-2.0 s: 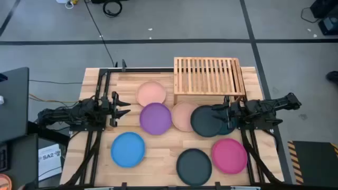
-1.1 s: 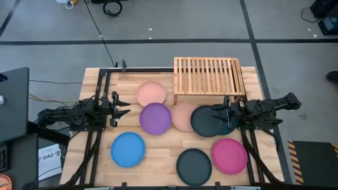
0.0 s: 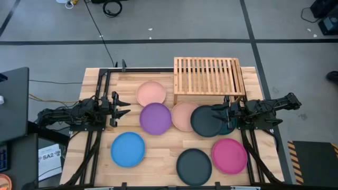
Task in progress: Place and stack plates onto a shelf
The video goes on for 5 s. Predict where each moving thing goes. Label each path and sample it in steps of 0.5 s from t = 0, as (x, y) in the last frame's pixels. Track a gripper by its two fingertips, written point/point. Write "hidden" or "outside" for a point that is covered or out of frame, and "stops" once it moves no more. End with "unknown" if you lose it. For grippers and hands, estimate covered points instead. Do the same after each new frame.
robot's right gripper: (212, 115)/(211, 109) (212, 115)/(211, 109) (216, 112)/(214, 107) (218, 111)/(217, 106) (213, 115)/(211, 109) (203, 134)/(201, 127) (202, 142)/(201, 135) (209, 142)/(208, 137) (210, 142)/(210, 136) (211, 140)/(211, 134) (212, 138)/(211, 135)

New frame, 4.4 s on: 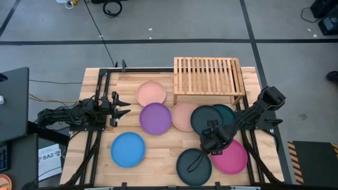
dark gray plate: (206, 121) (207, 120) (208, 119) (209, 119) (207, 119) (206, 118) (203, 116) (201, 113) (209, 101) (219, 86) (229, 71)
robot's right gripper: (211, 140)/(210, 134) (212, 138)/(211, 134) (212, 136)/(212, 136) (213, 135)/(213, 135) (214, 135)/(214, 135) (212, 135)/(212, 135) (213, 133)/(213, 133) (211, 130)/(211, 130) (212, 108)/(212, 108) (219, 93)/(219, 93) (230, 87)/(230, 87)

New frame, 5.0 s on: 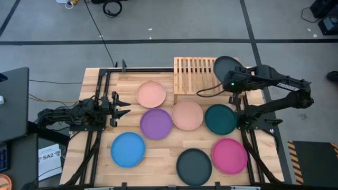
robot's right gripper: (230, 87)/(230, 87) (232, 89)/(232, 88) (228, 87)/(228, 87) (228, 88)/(228, 87) (228, 88)/(228, 87) (227, 90)/(228, 86) (227, 91)/(228, 84) (227, 91)/(228, 84) (221, 101)/(221, 94) (211, 115)/(210, 108) (207, 127)/(205, 120)

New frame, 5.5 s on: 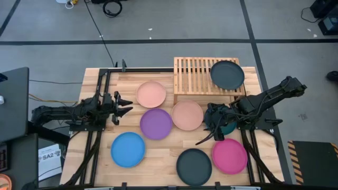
light pink plate: (151, 94) (151, 94) (151, 94) (151, 94) (151, 94) (151, 94) (151, 94) (148, 91) (145, 90) (149, 81) (161, 72)
robot's left gripper: (133, 103)/(133, 107) (140, 101)/(142, 105) (144, 101)/(145, 105) (142, 102)/(142, 107) (144, 102)/(143, 106) (144, 102)/(143, 107) (144, 103)/(143, 107) (143, 103)/(143, 104) (142, 102)/(142, 103) (147, 96)/(147, 96) (157, 87)/(157, 87)

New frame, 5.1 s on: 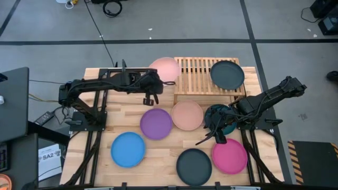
light pink plate: (164, 71) (180, 71) (190, 73) (193, 75) stops
robot's left gripper: (160, 87)/(160, 87) (170, 85)/(170, 86) (181, 86)/(181, 86) (183, 89)/(183, 89) (183, 87)/(183, 87) (183, 86)/(183, 87) (184, 86)/(183, 88) (184, 82)/(183, 86) (185, 80)/(185, 84) (185, 82)/(185, 86) (187, 88)/(186, 92)

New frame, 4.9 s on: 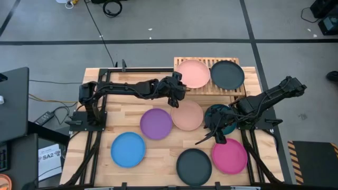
teal plate: (221, 119) (221, 119) (221, 119) (221, 119) (221, 119) (221, 118) (221, 118) (221, 118) (218, 124) (215, 131) (213, 133)
robot's left gripper: (187, 86)/(186, 90) (189, 98)/(188, 102) (190, 107)/(189, 111) (190, 107)/(189, 111) (190, 107)/(189, 111) (190, 107)/(189, 111) (190, 107)/(189, 111) (190, 107)/(189, 111) (178, 107)/(177, 112) (156, 109)/(155, 114) (158, 115)/(157, 119)
robot's right gripper: (206, 136)/(205, 129) (212, 139)/(212, 132) (216, 139)/(217, 133) (217, 137)/(218, 131) (217, 136)/(218, 130) (218, 135)/(219, 131) (218, 134)/(219, 133) (218, 134)/(219, 133) (217, 140)/(217, 139) (218, 144)/(218, 144) (217, 147)/(217, 147)

